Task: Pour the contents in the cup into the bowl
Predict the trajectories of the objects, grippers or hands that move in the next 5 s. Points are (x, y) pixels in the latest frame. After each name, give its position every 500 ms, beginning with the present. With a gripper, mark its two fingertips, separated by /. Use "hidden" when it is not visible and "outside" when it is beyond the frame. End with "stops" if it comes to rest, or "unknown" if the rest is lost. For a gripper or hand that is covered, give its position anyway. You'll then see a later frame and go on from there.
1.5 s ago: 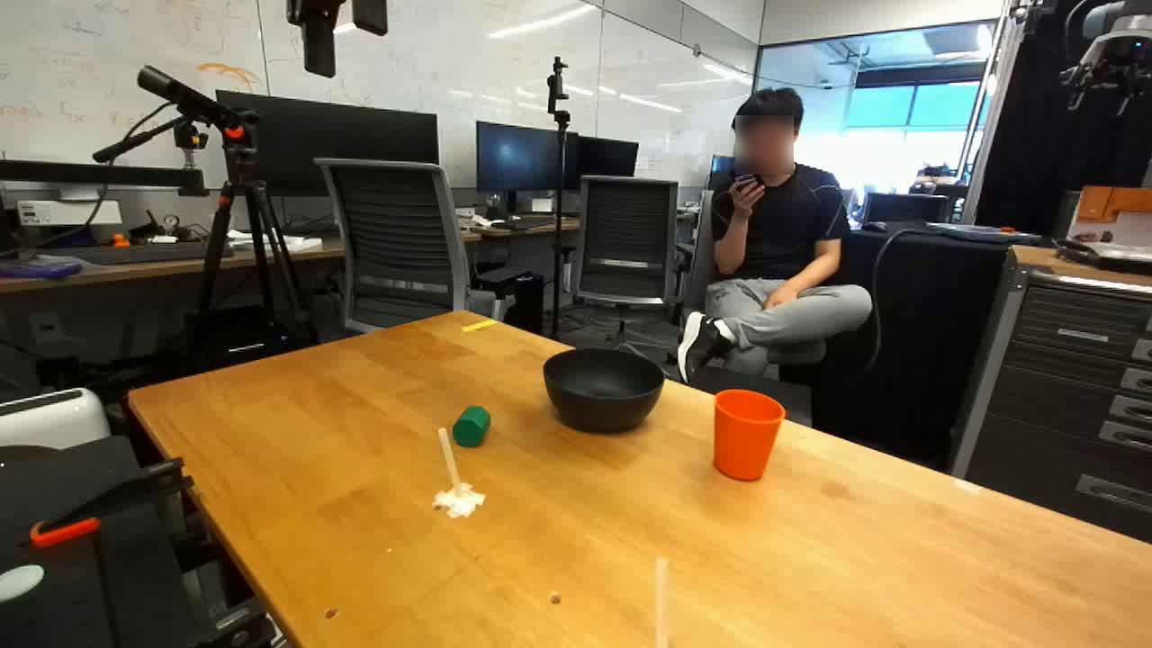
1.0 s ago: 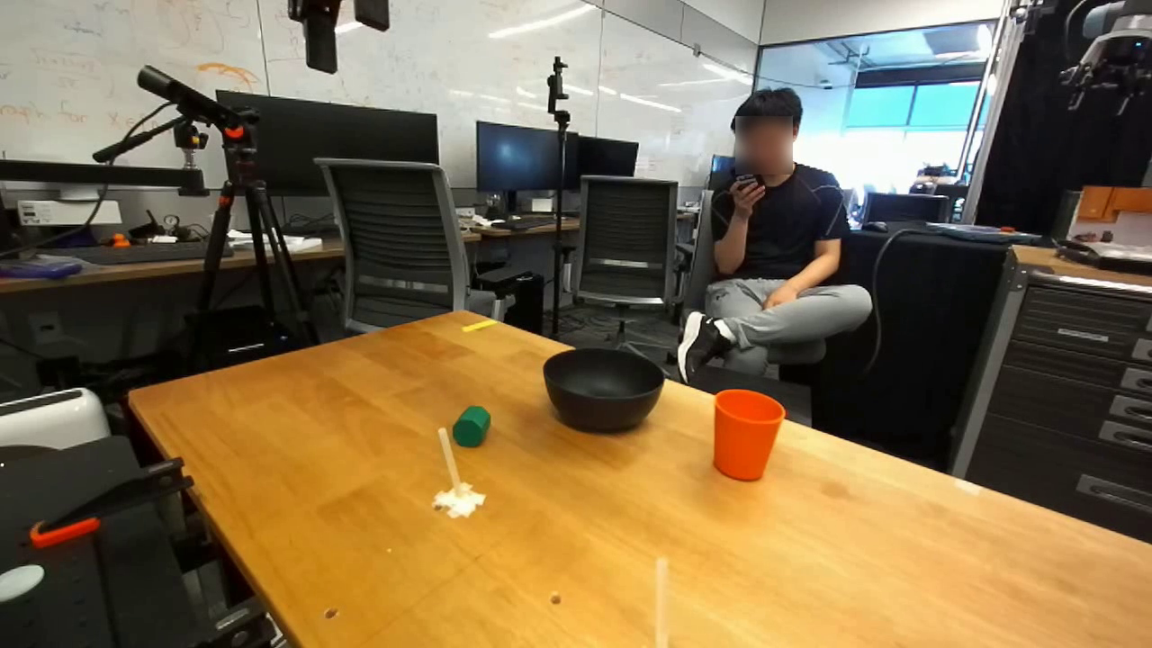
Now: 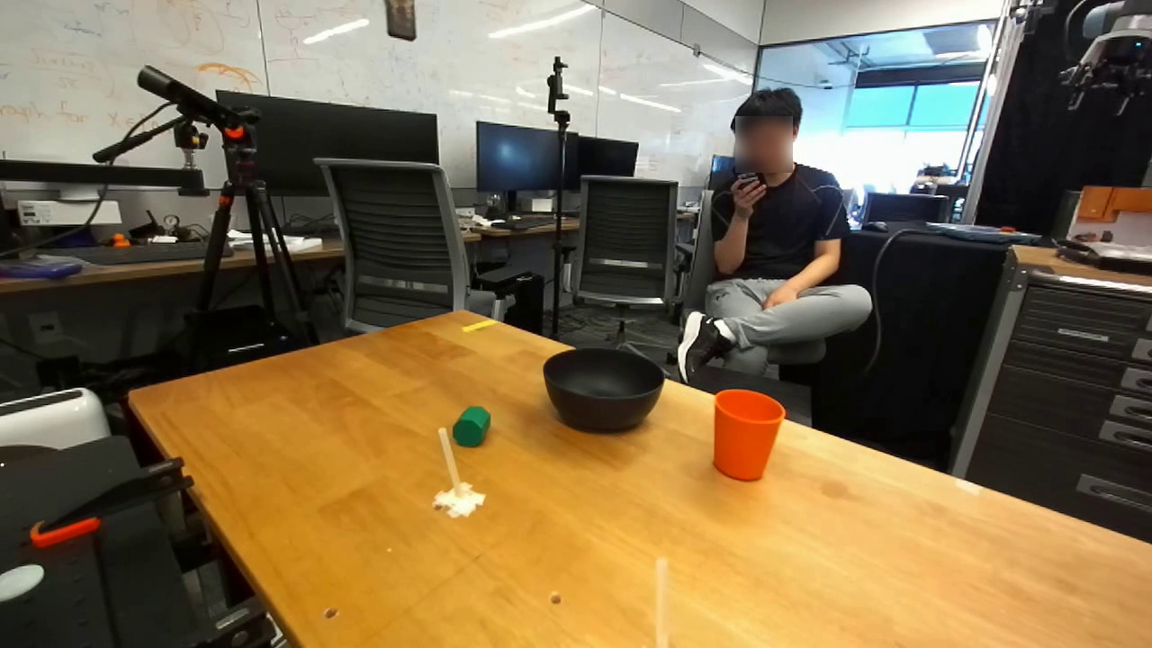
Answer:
gripper: outside/(407, 36) outside/(530, 28) (684, 57)/(627, 78) (727, 101)/(670, 111) (727, 99)/(671, 109) (746, 128)/(698, 125) (788, 213)/(746, 199) (802, 296)/(765, 275) (792, 357)/(757, 333) (795, 393)/(759, 367) (788, 423)/(753, 395)

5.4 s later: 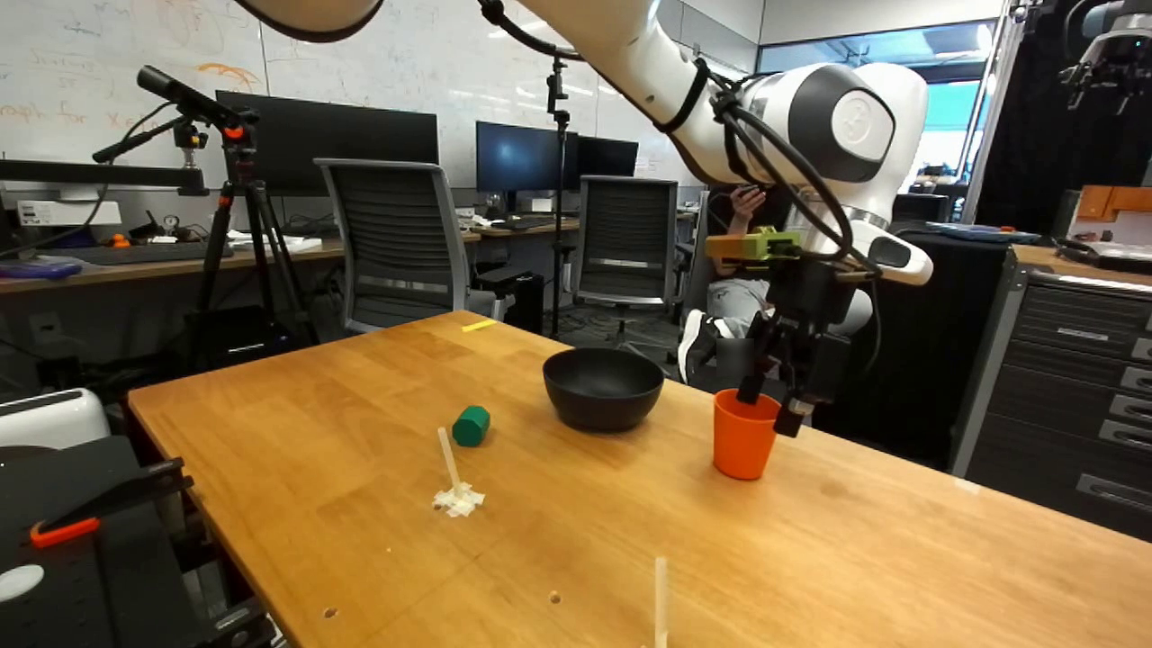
gripper: (785, 434)/(749, 405) (781, 441)/(743, 412) (776, 445)/(745, 421) (762, 442)/(755, 436) (764, 434)/(761, 432) (764, 431)/(761, 429) (764, 430)/(761, 428) (765, 424)/(762, 422) (767, 425)/(764, 424) (769, 429)/(766, 428) (770, 439)/(766, 437)

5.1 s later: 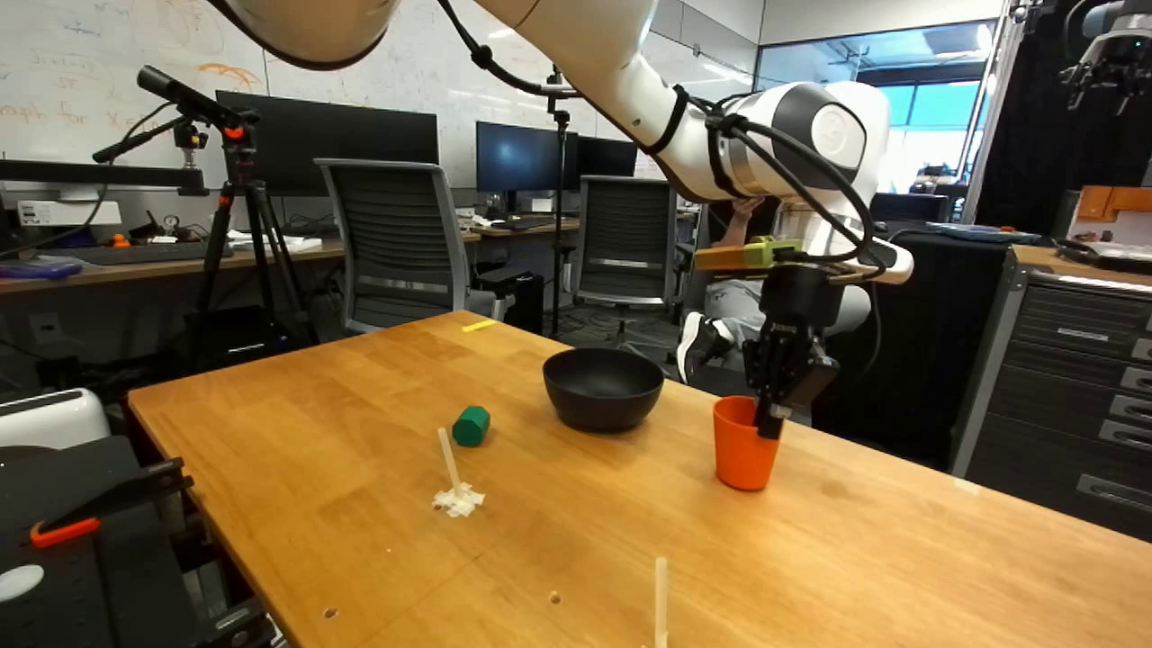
orange plastic cup: (747, 443) (750, 445) (742, 445) (742, 442) (750, 409) (749, 380) (716, 373) (683, 365) (660, 355) (664, 336) (667, 328)
gripper: (770, 438)/(766, 436) (772, 453)/(760, 446) (764, 451)/(757, 447) (760, 436)/(757, 435) (763, 417)/(759, 416) (772, 364)/(769, 363) (741, 350)/(738, 350) (687, 358)/(685, 358) (659, 346)/(657, 346) (657, 331)/(656, 330) (667, 323)/(665, 322)

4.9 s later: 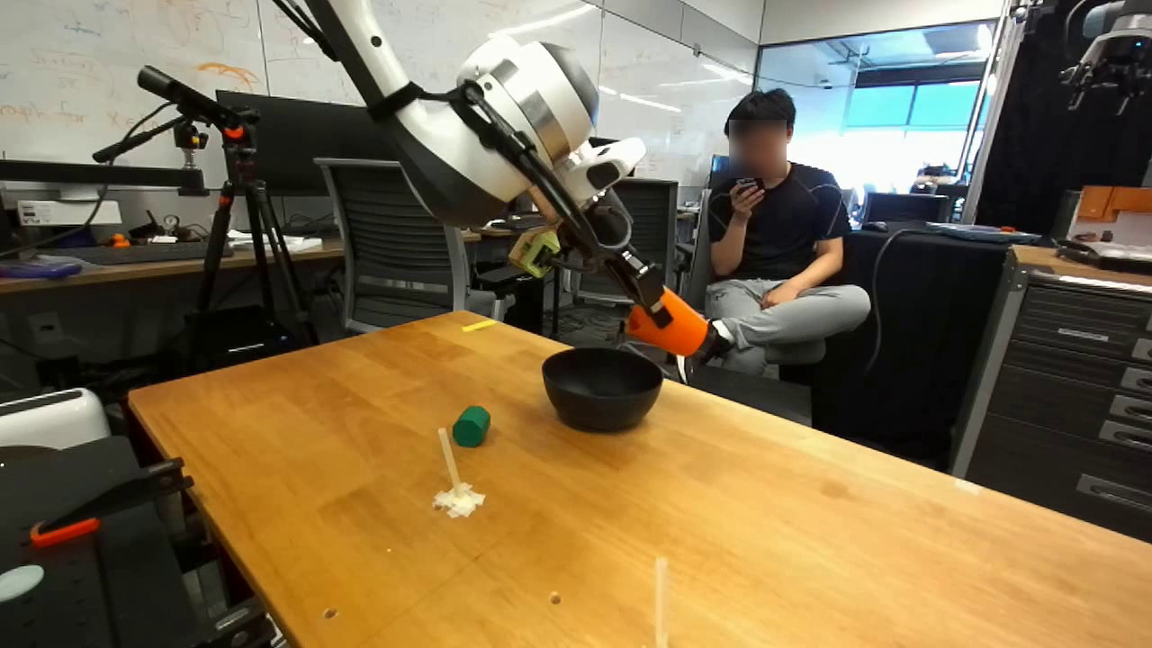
orange plastic cup: (666, 324) (667, 339) (653, 347) (649, 335) (647, 323) (638, 317) (639, 318) (652, 320) (674, 320) (681, 320) (672, 315)
small lime green piece: hidden hidden hidden hidden hidden (593, 385) (614, 394) stops
gripper: (666, 321)/(664, 320) (663, 341)/(661, 340) (652, 350)/(650, 349) (647, 342)/(645, 341) (644, 328)/(642, 327) (633, 322)/(631, 321) (637, 324)/(635, 323) (649, 322)/(647, 321) (679, 325)/(677, 324) (679, 329)/(677, 328) (669, 320)/(667, 319)

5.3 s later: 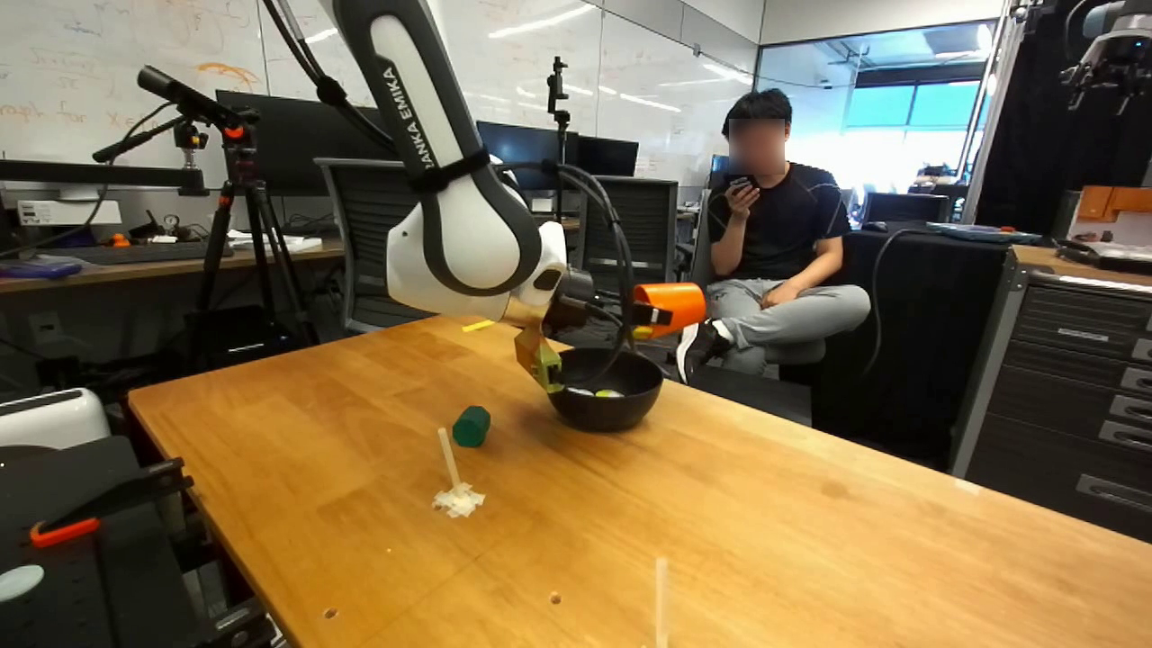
orange plastic cup: (668, 310) (668, 307) (668, 305) (674, 311) (679, 313) (668, 270) (674, 228) (693, 212) (704, 213) (662, 323) (602, 361)
gripper: (666, 315)/(664, 314) (664, 304)/(661, 304) (663, 305)/(661, 305) (676, 321)/(674, 320) (676, 325)/(673, 324) (661, 275)/(659, 274) (674, 237)/(672, 236) (705, 227)/(702, 224) (696, 222)/(694, 219) (651, 348)/(650, 344) (604, 487)/(604, 481)

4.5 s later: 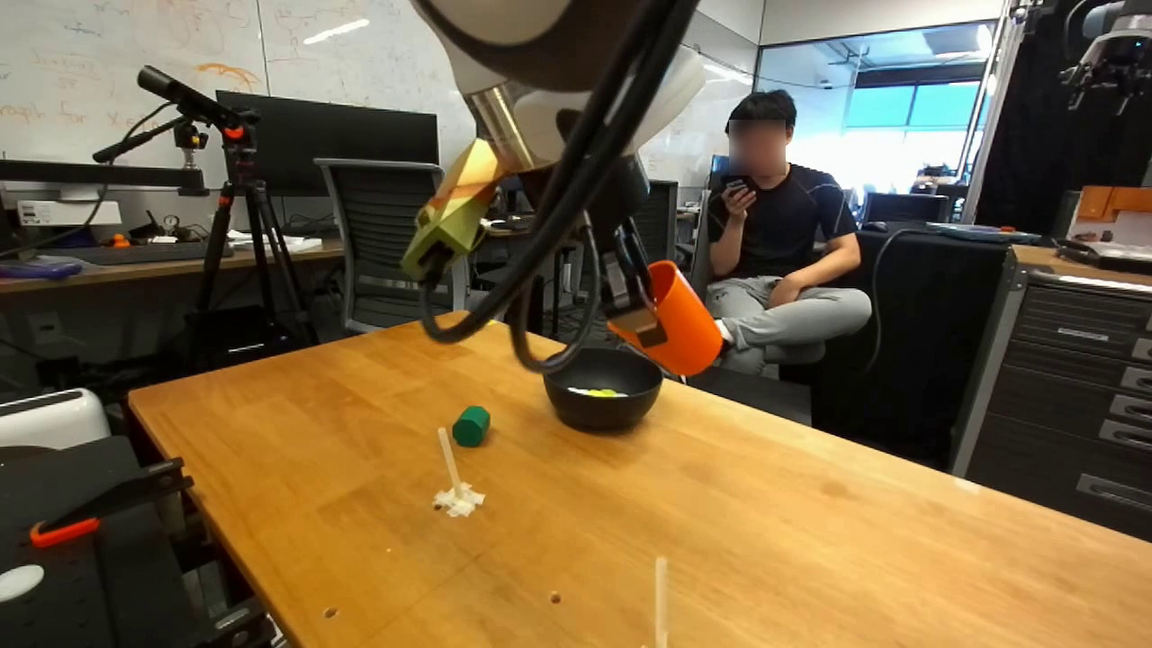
orange plastic cup: (666, 320) (606, 358) (545, 396) (533, 399) (517, 430) (513, 448) (515, 464) (516, 472) (516, 481) stops
gripper: (653, 339)/(652, 334) (608, 485)/(607, 478) (541, 409)/(540, 405) (534, 406)/(532, 402) (516, 436)/(515, 432) (518, 453)/(516, 449) (518, 470)/(515, 466) (521, 486)/(519, 482) (520, 492)/(517, 485) (526, 512)/(508, 477) (532, 511)/(509, 469)

